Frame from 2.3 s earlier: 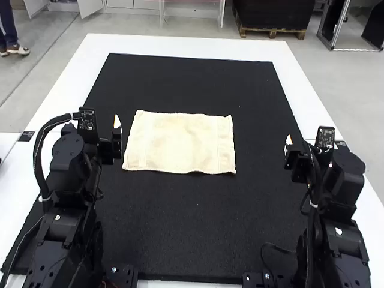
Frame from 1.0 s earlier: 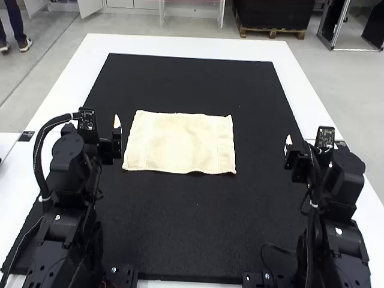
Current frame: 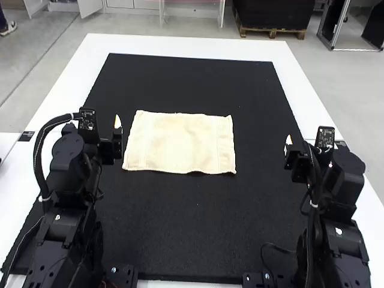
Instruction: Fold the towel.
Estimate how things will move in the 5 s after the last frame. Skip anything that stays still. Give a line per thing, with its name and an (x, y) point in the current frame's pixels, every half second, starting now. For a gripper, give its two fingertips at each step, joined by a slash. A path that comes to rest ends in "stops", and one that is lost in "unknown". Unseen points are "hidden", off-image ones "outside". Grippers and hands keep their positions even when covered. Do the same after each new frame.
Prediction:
robot's left gripper: (84, 118)/(117, 118) (71, 88)/(108, 88) (56, 21)/(98, 19) outside (96, 42)/(125, 46) (110, 89)/(135, 90) (113, 94)/(136, 96) (115, 102)/(138, 103) (119, 110)/(141, 111) (121, 112)/(142, 114) (122, 115)/(143, 117)
robot's right gripper: (291, 137)/(322, 136) (313, 105)/(352, 100) (342, 54)/outside (313, 28)/(343, 33) (283, 40)/(308, 41) (279, 47)/(306, 45) (244, 102)/(264, 102) (231, 103)/(250, 104) (223, 109)/(241, 110) (221, 116)/(238, 116) (219, 116)/(236, 116)

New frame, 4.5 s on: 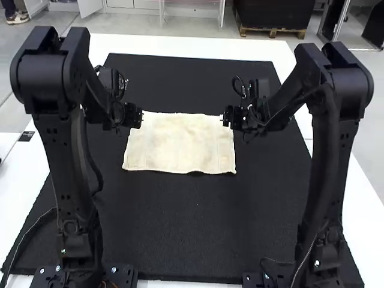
robot's left gripper: (121, 112)/(142, 114) (122, 115)/(143, 117) (124, 114)/(144, 116) (125, 119)/(144, 121) (138, 122)/(138, 122) (139, 122)/(139, 122) (140, 114)/(140, 114) (141, 115)/(141, 115) (138, 113)/(138, 113) (131, 119)/(131, 119) (131, 123)/(131, 123)
robot's right gripper: (221, 116)/(238, 116) (219, 116)/(236, 116) (218, 119)/(235, 120) (218, 118)/(235, 118) (223, 121)/(223, 121) (230, 120)/(230, 120) (230, 112)/(230, 112) (237, 105)/(237, 105) (240, 110)/(240, 110) (243, 114)/(243, 114) (243, 122)/(243, 122)

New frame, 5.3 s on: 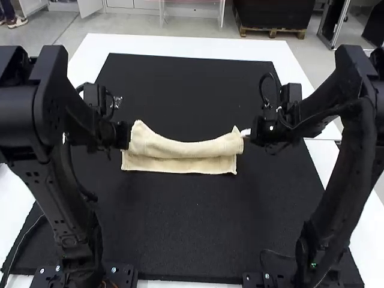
cream towel: (182, 152) (183, 155) (183, 156) (182, 157) (181, 158) (184, 155) (187, 153) (184, 151) (177, 150) (169, 151) (164, 151)
robot's left gripper: (131, 135)/(131, 135) (131, 146)/(131, 146) (119, 155)/(138, 156) (99, 150)/(122, 147) (99, 144)/(122, 141) (98, 142)/(122, 139) stops
robot's right gripper: (243, 131)/(243, 131) (242, 146)/(242, 146) (236, 156)/(249, 157) (232, 155)/(247, 156) (226, 152)/(241, 152) (225, 155)/(232, 155) (232, 152)/(232, 152) (229, 134)/(229, 134) (200, 129)/(200, 129) (174, 136)/(174, 136) (158, 135)/(159, 135)

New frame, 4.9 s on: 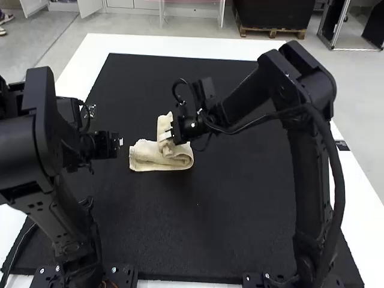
cream towel: (164, 151) (161, 151) (158, 151) (155, 151) stops
robot's left gripper: (98, 143)/(122, 139) (97, 139)/(121, 135) (97, 137)/(121, 133) (95, 137)/(120, 133) (95, 135)/(119, 131) (94, 131)/(118, 127) (94, 130)/(118, 126) (90, 114)/(116, 110) (95, 79)/(122, 76) (100, 61)/(127, 58) (105, 47)/(133, 45)
robot's right gripper: (161, 135)/(161, 135) (152, 134)/(152, 134) (145, 136)/(146, 136) (141, 136)/(149, 134) (150, 116)/(150, 116) (148, 134)/(148, 134) (147, 149)/(147, 149) (147, 150)/(147, 150) (155, 66)/(155, 66) (190, 0)/(190, 0) outside

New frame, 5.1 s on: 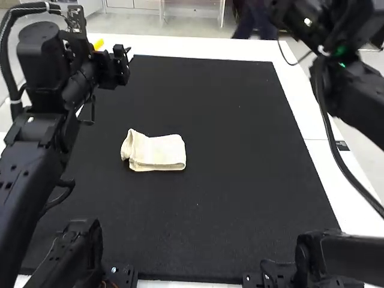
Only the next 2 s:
robot's left gripper: (104, 43)/(132, 41) (88, 35)/(120, 36) (89, 52)/(120, 53) (70, 24)/(111, 37) (81, 74)/(116, 80)
robot's right gripper: outside outside outside (333, 25)/(372, 10) (307, 84)/(345, 86)

